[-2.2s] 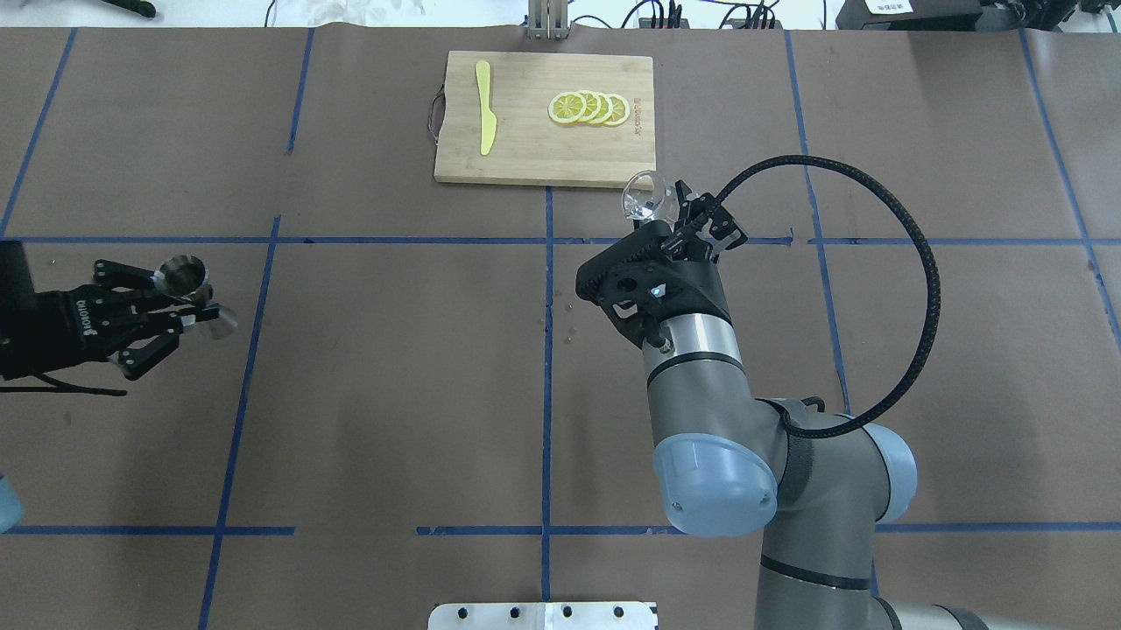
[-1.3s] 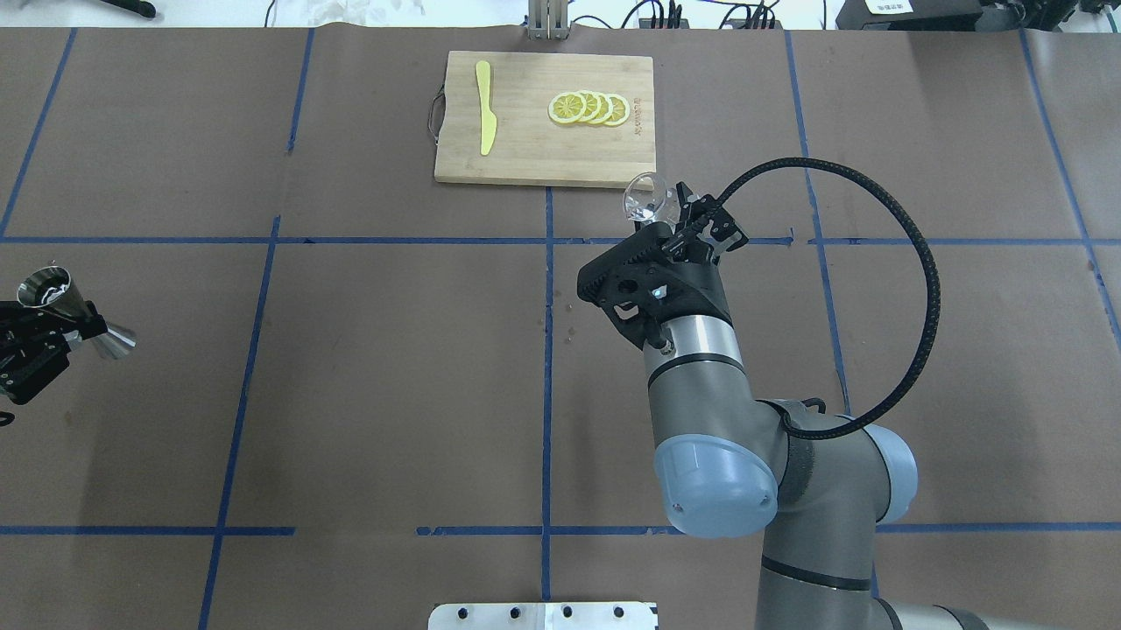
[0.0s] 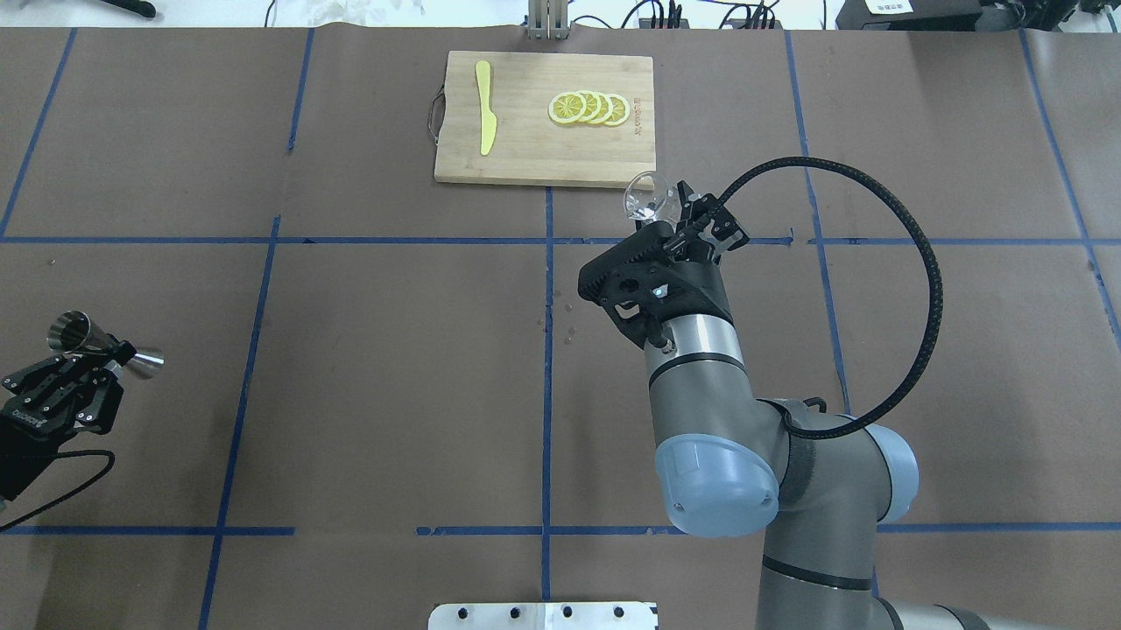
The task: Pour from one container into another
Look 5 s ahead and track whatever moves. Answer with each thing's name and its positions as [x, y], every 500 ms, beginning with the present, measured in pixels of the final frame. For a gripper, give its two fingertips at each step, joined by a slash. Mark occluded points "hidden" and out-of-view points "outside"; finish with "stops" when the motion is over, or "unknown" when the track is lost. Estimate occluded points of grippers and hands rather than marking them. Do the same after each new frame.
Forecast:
steel jigger: [105, 345] [126, 345] [136, 348] [154, 353] [178, 359] [195, 368] [203, 375] stops
robot's left gripper: [117, 341]/[130, 346] [137, 341]/[150, 345] [142, 343]/[156, 348] [163, 350]/[177, 355] [184, 356]/[198, 361] [204, 362]/[217, 368] [216, 373]/[229, 380] stops

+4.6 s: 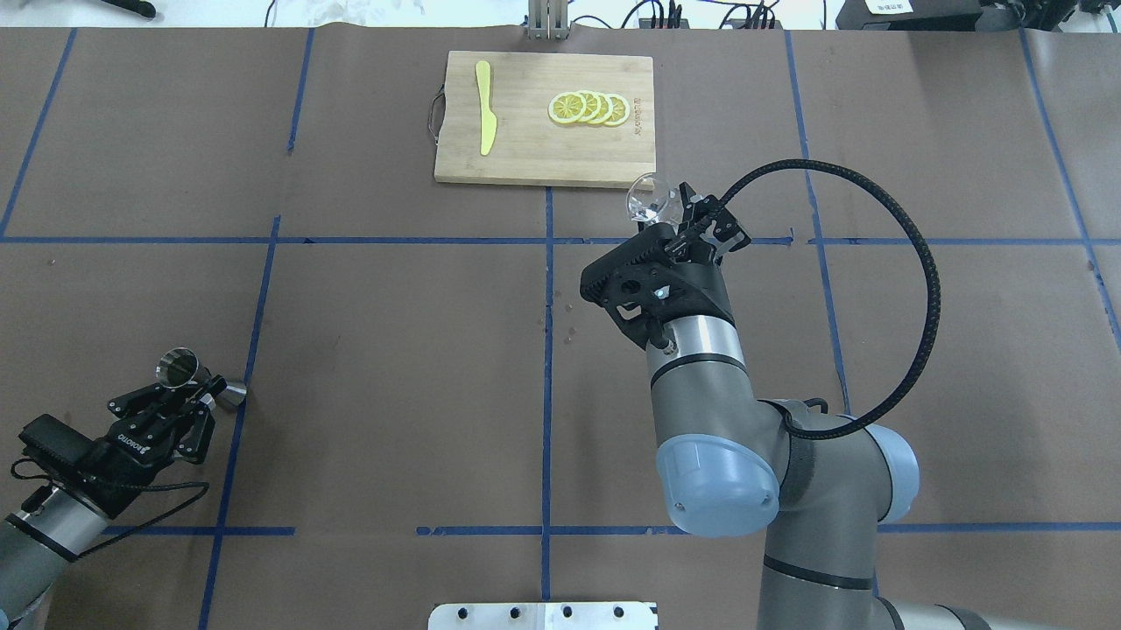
robot's left gripper: [211, 374]/[223, 381] [209, 375]/[221, 382] [209, 376]/[221, 382] [209, 376]/[221, 382] [208, 376]/[220, 383] [206, 376]/[219, 383] [200, 375]/[220, 386] [180, 372]/[228, 398] [174, 369]/[229, 399] [140, 362]/[195, 392] [139, 355]/[193, 386]

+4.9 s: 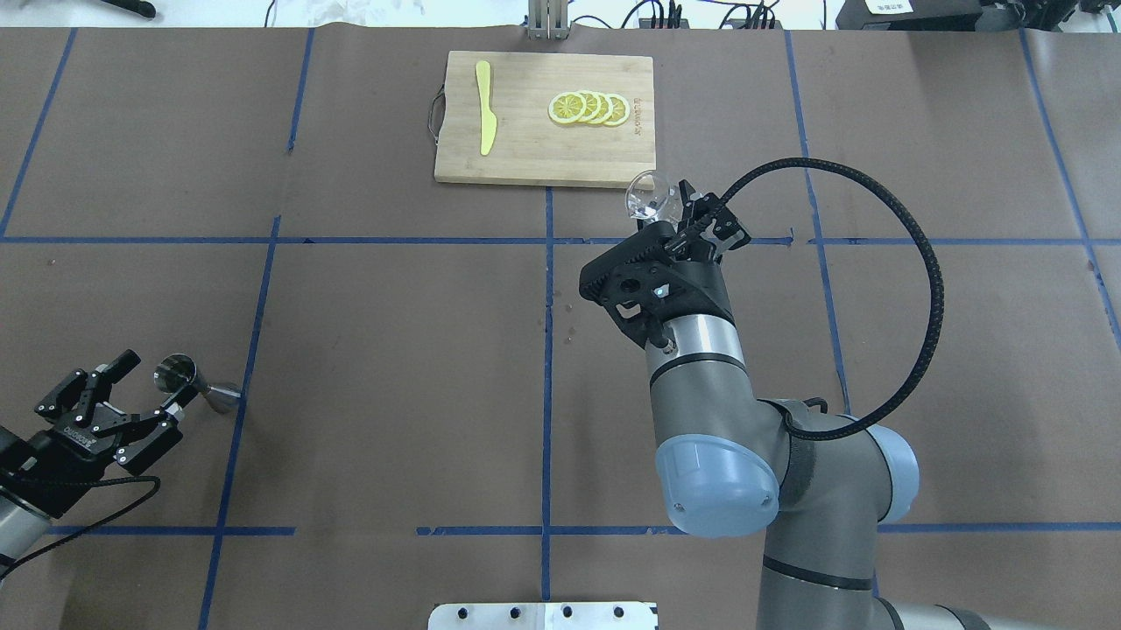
small clear glass cup: [650, 196] [650, 196] [650, 198] [652, 198] [652, 200] [653, 201] [655, 203] [654, 203] [717, 233] [791, 258] [831, 280]
robot's left gripper: [138, 357]/[192, 387] [139, 344]/[195, 376] [101, 302]/[155, 344] [3, 218]/[63, 272] outside outside outside outside outside stops
robot's right gripper: [645, 208]/[683, 184] [645, 208]/[682, 184] [645, 209]/[683, 185] [646, 210]/[683, 186] [646, 211]/[683, 187] [648, 212]/[685, 188] [648, 213]/[685, 189] [648, 215]/[687, 193] [699, 238]/[740, 220] [777, 261]/[818, 252] [810, 275]/[848, 273]

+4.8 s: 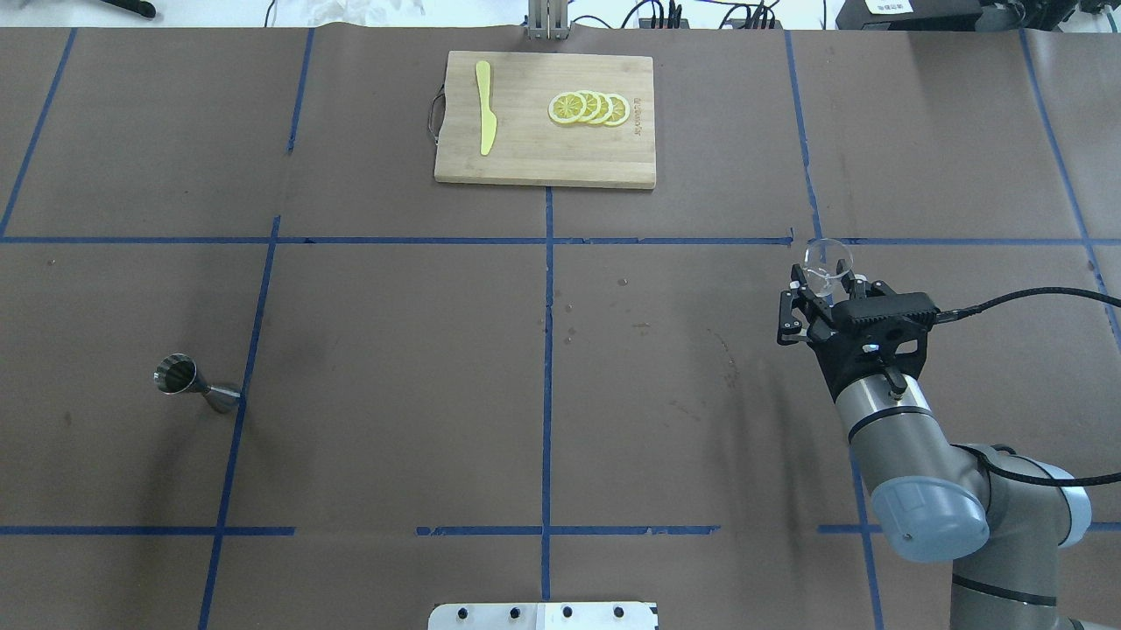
small clear glass cup: [825, 268] [837, 292] [849, 315] [860, 337] [862, 347] [870, 350] [877, 353] stops
robot's right gripper: [797, 267]/[837, 263] [820, 284]/[858, 284] [824, 311]/[860, 313] [830, 330]/[865, 332] [833, 338]/[868, 340] [839, 341]/[874, 343] [826, 345]/[890, 350] [823, 344]/[887, 350] [820, 347]/[884, 352] [816, 355]/[881, 359] [824, 355]/[889, 357]

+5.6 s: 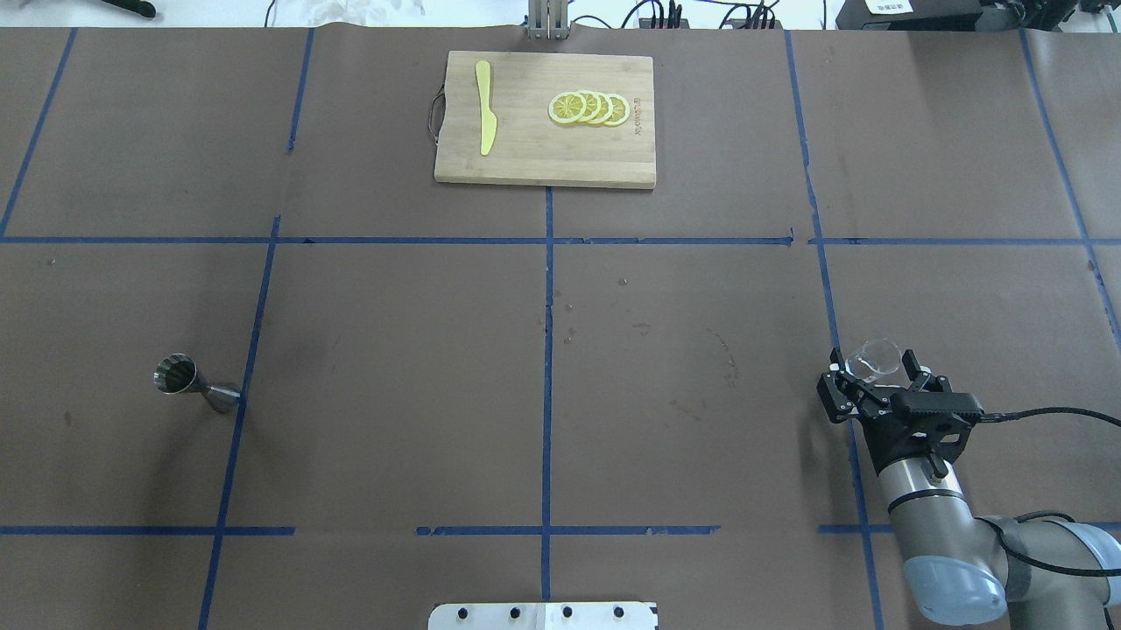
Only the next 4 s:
robot's right gripper: [836, 349]/[902, 351] [844, 332]/[916, 332] [857, 287]/[931, 283] [952, 243]/[1028, 229] outside outside outside outside outside

